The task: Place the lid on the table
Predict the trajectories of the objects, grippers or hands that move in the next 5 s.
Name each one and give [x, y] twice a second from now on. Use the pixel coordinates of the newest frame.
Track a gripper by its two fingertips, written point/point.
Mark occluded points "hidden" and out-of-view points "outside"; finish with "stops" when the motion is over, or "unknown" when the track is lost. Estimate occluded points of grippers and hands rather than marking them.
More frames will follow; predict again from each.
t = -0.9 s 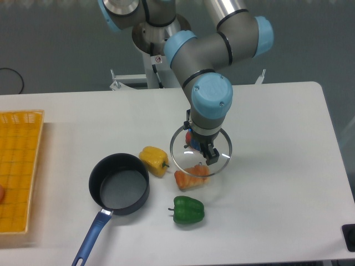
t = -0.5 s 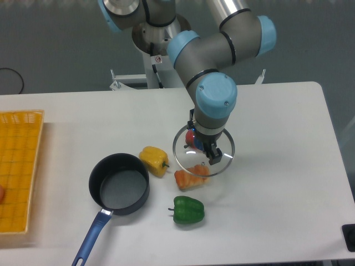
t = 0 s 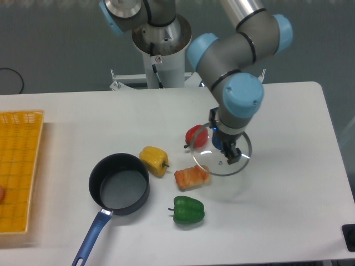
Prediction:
glass lid with blue knob: [221, 149] [242, 155] [250, 158] [251, 159] [251, 159] [250, 160] [250, 162] stops
gripper: [223, 152]/[215, 135] [244, 159]/[236, 142] [257, 163]/[250, 147] [253, 163]/[247, 146] [253, 163]/[246, 147] [253, 164]/[246, 148] [253, 166]/[246, 150] [252, 166]/[246, 150] [252, 166]/[245, 150] [253, 169]/[244, 147] [255, 170]/[244, 145]

